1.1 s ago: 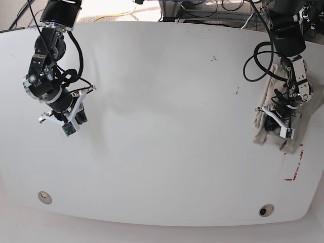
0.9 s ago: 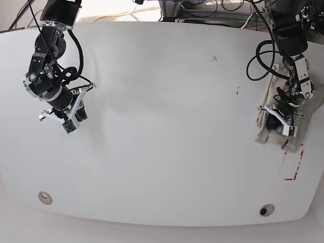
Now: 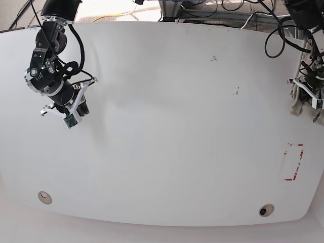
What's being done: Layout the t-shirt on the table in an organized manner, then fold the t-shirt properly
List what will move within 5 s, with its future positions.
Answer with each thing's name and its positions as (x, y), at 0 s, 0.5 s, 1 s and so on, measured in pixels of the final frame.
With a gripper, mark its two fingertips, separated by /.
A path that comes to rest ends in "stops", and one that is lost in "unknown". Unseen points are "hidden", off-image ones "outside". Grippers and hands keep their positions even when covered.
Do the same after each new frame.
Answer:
robot's left gripper: (304, 103)/(304, 103) (310, 115)/(309, 115) (282, 140)/(281, 140) (242, 132)/(241, 132) (232, 94)/(231, 93) (231, 52)/(230, 52) (232, 16)/(232, 15) outside outside (217, 3)/(217, 3) (213, 2)/(212, 2)
robot's right gripper: (86, 115)/(83, 116) (88, 115)/(85, 117) (88, 131)/(85, 132) (94, 129)/(91, 130) (96, 94)/(95, 94) (101, 48)/(100, 48) (103, 15)/(102, 15) outside outside outside outside

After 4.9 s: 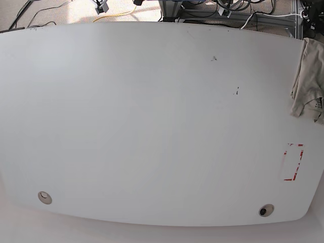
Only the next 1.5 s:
robot's left gripper: (214, 3)/(214, 3) (214, 2)/(214, 2) (220, 2)/(219, 2) (223, 6)/(223, 6)

